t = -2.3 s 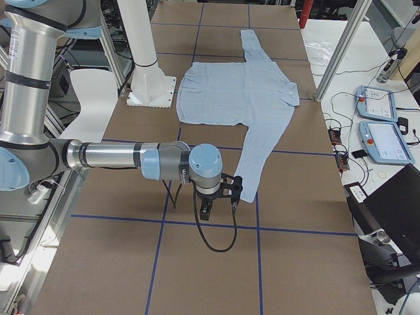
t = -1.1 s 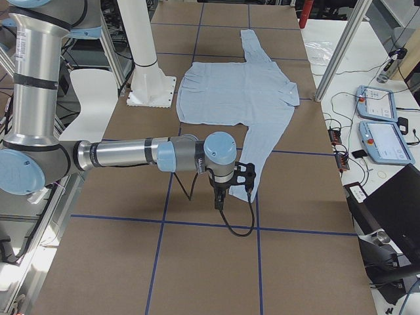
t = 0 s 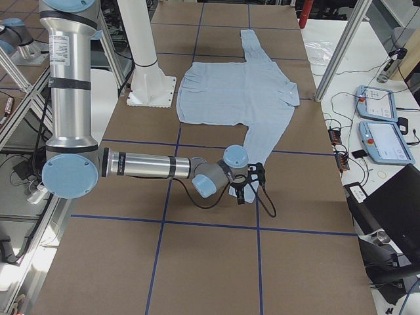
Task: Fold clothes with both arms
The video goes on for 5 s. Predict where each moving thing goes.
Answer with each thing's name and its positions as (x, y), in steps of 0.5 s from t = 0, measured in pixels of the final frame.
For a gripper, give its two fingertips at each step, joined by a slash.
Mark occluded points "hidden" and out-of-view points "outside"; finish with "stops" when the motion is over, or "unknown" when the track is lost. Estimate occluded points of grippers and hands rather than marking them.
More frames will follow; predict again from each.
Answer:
light blue long-sleeved shirt: (241, 102) (241, 102) (241, 102) (241, 102) (241, 102) (241, 100) (240, 97) (239, 93) stops
robot's right gripper: (238, 181)/(240, 200) (237, 182)/(239, 199) (236, 184)/(238, 199) (236, 186)/(237, 196) (238, 190)/(238, 190) (246, 168)/(246, 168) (257, 107)/(257, 107) (261, 75)/(261, 75) (257, 69)/(257, 69) (253, 70)/(254, 72) (249, 56)/(253, 65)

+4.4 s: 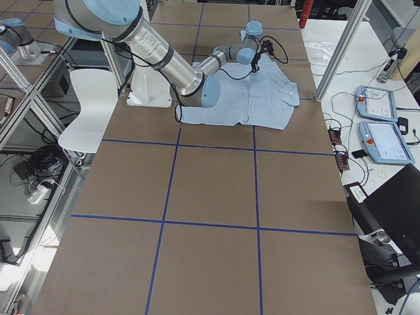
robot's left gripper: outside outside outside outside outside outside outside outside/(244, 0) outside/(247, 0) (246, 6)/(246, 11) (241, 19)/(243, 24)
robot's right gripper: (254, 71)/(254, 72) (249, 58)/(253, 66) (249, 60)/(252, 71) (251, 76)/(252, 86) (251, 80)/(253, 89) (249, 77)/(250, 87) (247, 68)/(250, 78) (246, 55)/(249, 66) (245, 49)/(247, 59) (249, 51)/(250, 59) (248, 67)/(252, 76)

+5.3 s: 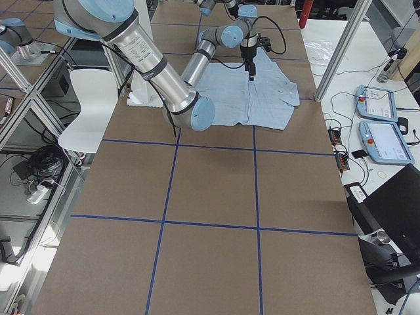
robot's left gripper: (240, 23)/(242, 28) (241, 27)/(243, 31) (243, 29)/(244, 33) (243, 30)/(244, 32) (244, 31)/(244, 32) (244, 31)/(244, 32) (243, 30)/(244, 33) (243, 30)/(244, 33) (244, 31)/(244, 32) (245, 31)/(245, 31) (248, 29)/(248, 29)
robot's right gripper: (247, 71)/(251, 81) (247, 75)/(251, 84) (247, 75)/(251, 85) (246, 75)/(251, 85) (247, 76)/(251, 85) (246, 76)/(251, 86) (247, 75)/(251, 85) (247, 76)/(251, 86) (247, 76)/(251, 86) (247, 76)/(251, 86) (246, 85)/(250, 97)

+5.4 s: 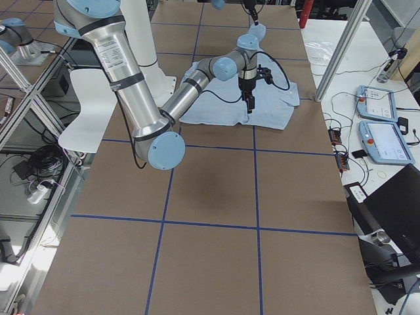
robot's left gripper: (257, 25)/(257, 25) (266, 30)/(266, 30) (269, 30)/(269, 30) (264, 36)/(264, 36) (255, 65)/(256, 65) (249, 93)/(250, 93) (242, 94)/(248, 97) (234, 79)/(240, 83) (225, 59)/(228, 64) (222, 54)/(225, 59) (222, 55)/(224, 60)
robot's right gripper: (244, 102)/(249, 114) (241, 118)/(247, 131) (240, 125)/(246, 139) (240, 126)/(246, 140) (240, 126)/(246, 139) (240, 124)/(247, 137) (241, 121)/(247, 135) (234, 115)/(238, 129) (216, 109)/(217, 122) (199, 108)/(199, 120) (191, 111)/(190, 122)

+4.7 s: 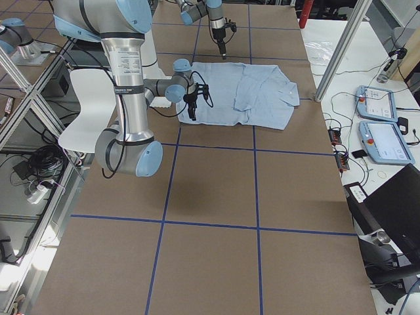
robot's left gripper: (222, 54)/(224, 60) (222, 55)/(224, 60) (222, 55)/(224, 60) (222, 55)/(224, 60) (222, 55)/(224, 60) (221, 55)/(224, 60) (211, 56)/(214, 61) (198, 58)/(201, 64) (196, 60)/(198, 66) (196, 62)/(198, 67) (196, 64)/(197, 67)
robot's right gripper: (195, 109)/(194, 120) (190, 112)/(189, 123) (187, 115)/(186, 124) (185, 117)/(185, 125) (184, 122)/(184, 124) (185, 121)/(185, 121) (185, 119)/(185, 119) (185, 116)/(185, 116) stops

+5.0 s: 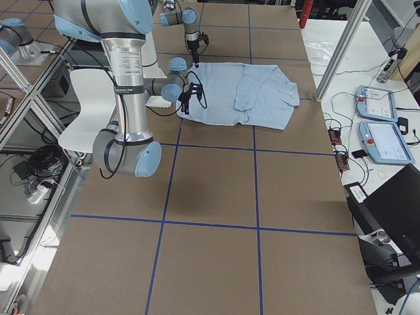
light blue long-sleeved shirt: (238, 94) (238, 94) (238, 94) (238, 94) (236, 92) (234, 90) (234, 89) (236, 89) (240, 90) (245, 90) (250, 90)
robot's left gripper: (196, 64)/(197, 67) (196, 63)/(197, 67) (196, 65)/(196, 66) (196, 61)/(196, 61) (192, 53)/(192, 53) (186, 45)/(186, 45) (186, 45)/(186, 45) (187, 45)/(187, 45) (196, 43)/(196, 43) (211, 42)/(211, 42) (232, 43)/(232, 43)
robot's right gripper: (188, 114)/(188, 114) (188, 114)/(188, 114) (188, 114)/(188, 114) (194, 110)/(194, 110) (194, 101)/(194, 101) (189, 98)/(189, 98) (192, 97)/(192, 97) (196, 98)/(196, 98) (204, 95)/(204, 95) (225, 89)/(225, 89) (249, 94)/(249, 94)

